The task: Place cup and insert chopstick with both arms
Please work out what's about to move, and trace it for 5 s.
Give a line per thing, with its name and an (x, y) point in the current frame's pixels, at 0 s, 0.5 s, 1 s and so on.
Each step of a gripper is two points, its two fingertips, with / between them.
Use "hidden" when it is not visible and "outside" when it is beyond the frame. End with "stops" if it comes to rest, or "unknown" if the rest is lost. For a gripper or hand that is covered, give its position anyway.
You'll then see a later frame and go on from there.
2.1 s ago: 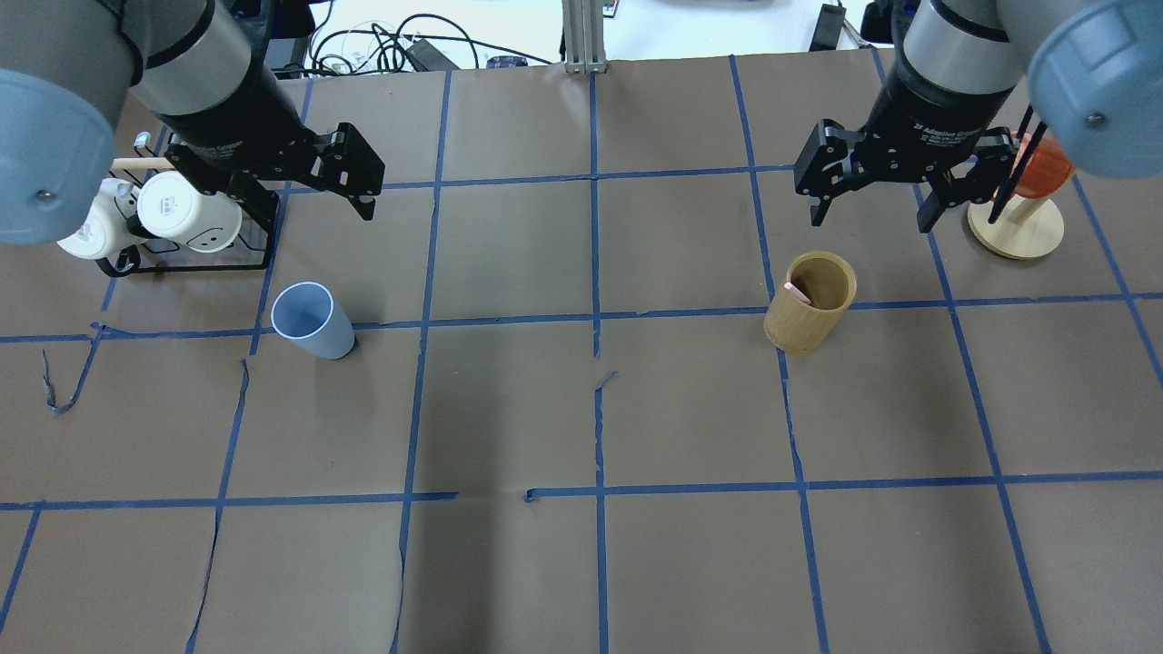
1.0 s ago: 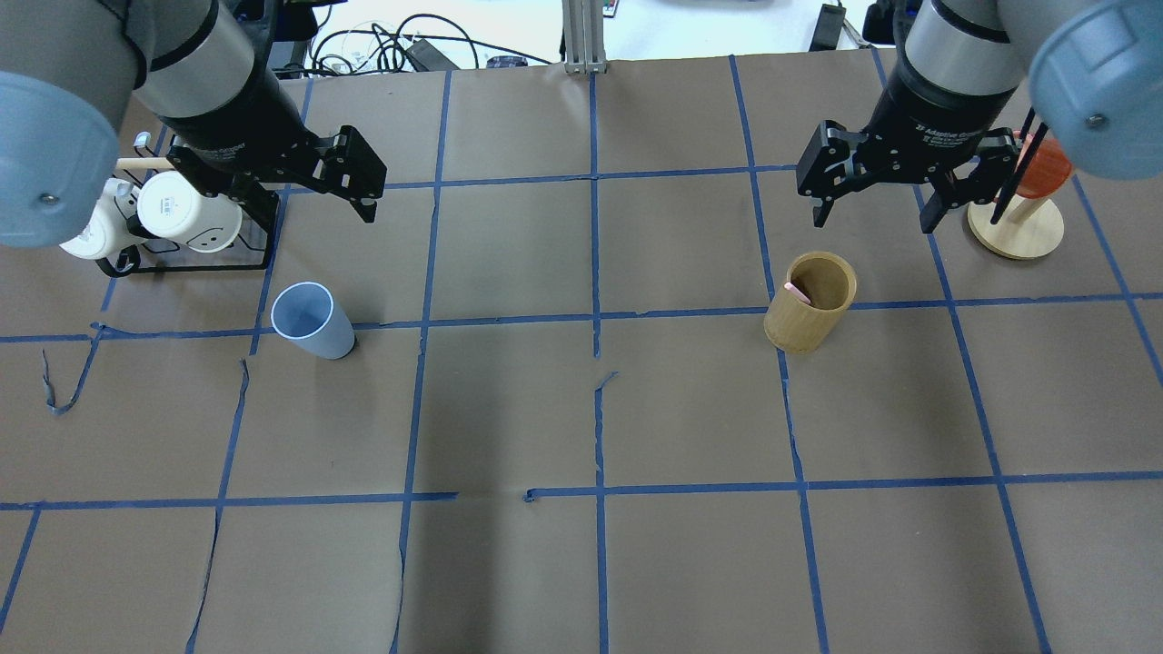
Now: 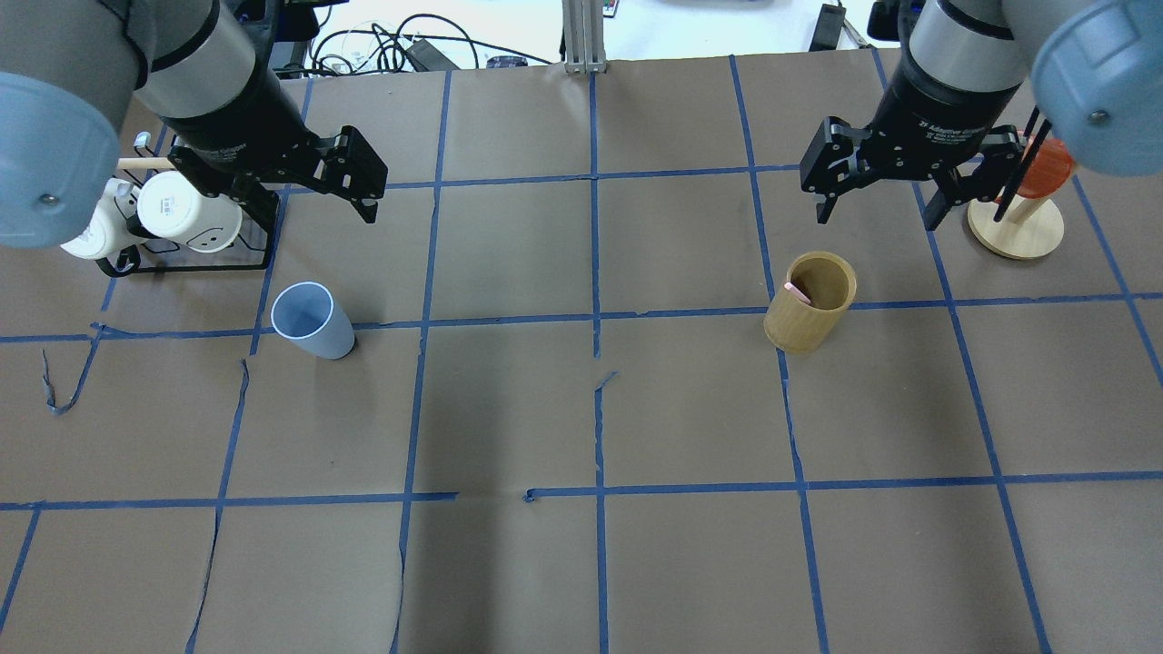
light blue cup: (312, 320) (312, 320) (312, 320) (312, 320) (312, 320) (312, 320) (313, 320) (319, 320) (437, 305) (566, 296) (600, 291)
robot's left gripper: (277, 214)/(370, 214) (277, 214)/(369, 214) (275, 214)/(367, 213) (289, 226)/(374, 230) (311, 279)/(381, 283) (313, 313)/(375, 318) (336, 324)/(353, 326) (349, 313)/(352, 313) (461, 301)/(465, 301) (589, 288)/(592, 288) (614, 292)/(622, 291)
robot's right gripper: (825, 215)/(924, 222) (825, 211)/(923, 218) (827, 209)/(921, 232) (808, 245)/(889, 283) (786, 266)/(861, 305) (769, 268)/(837, 306) (768, 282)/(813, 309) (771, 286)/(806, 308) (774, 291)/(799, 308) (784, 293)/(790, 297) (793, 285)/(800, 289)

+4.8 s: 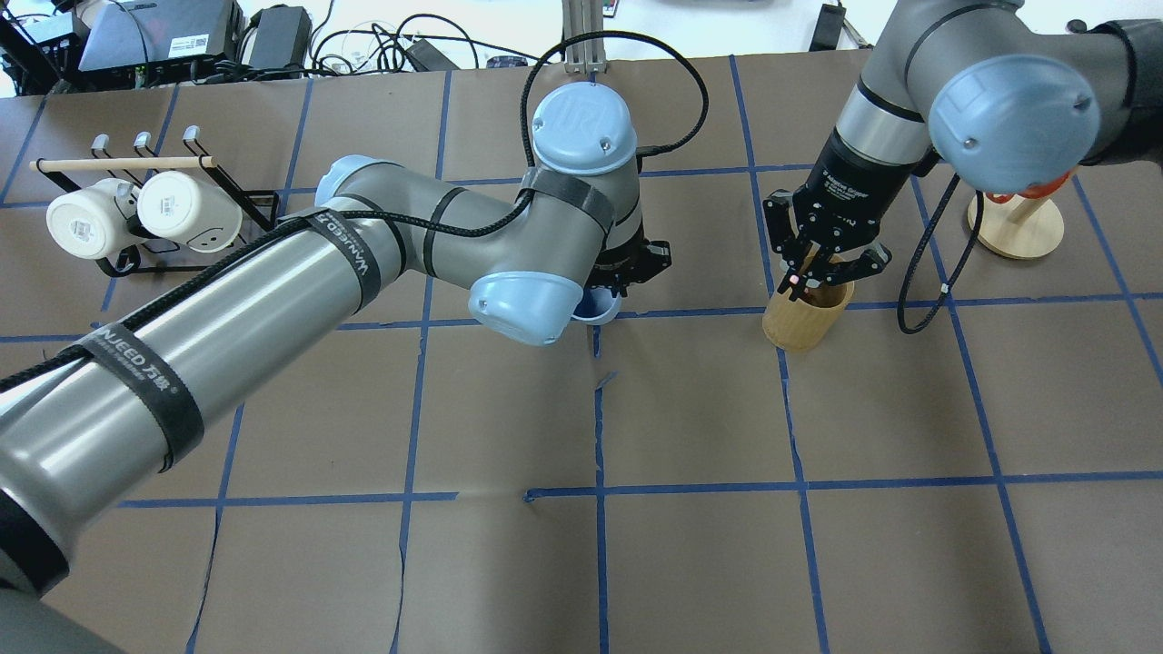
pink chopstick: (801, 300) (810, 279) (817, 227) (746, 194) (649, 175) (599, 216) (591, 232) (595, 231) (608, 252) (613, 283) (612, 302)
robot's left gripper: (615, 289)/(619, 288) (597, 284)/(636, 280) (528, 230)/(604, 218) (408, 214)/(495, 214) (283, 227)/(375, 229) (260, 226)/(352, 224) (259, 219)/(352, 210) stops
robot's right gripper: (787, 290)/(794, 294) (802, 270)/(808, 274) (801, 217)/(809, 222) (733, 175)/(739, 181) (609, 151)/(613, 159) (579, 197)/(583, 204) (579, 181)/(582, 188) (583, 189)/(586, 195) (591, 198)/(597, 214) (602, 156)/(625, 218) (670, 122)/(717, 195)

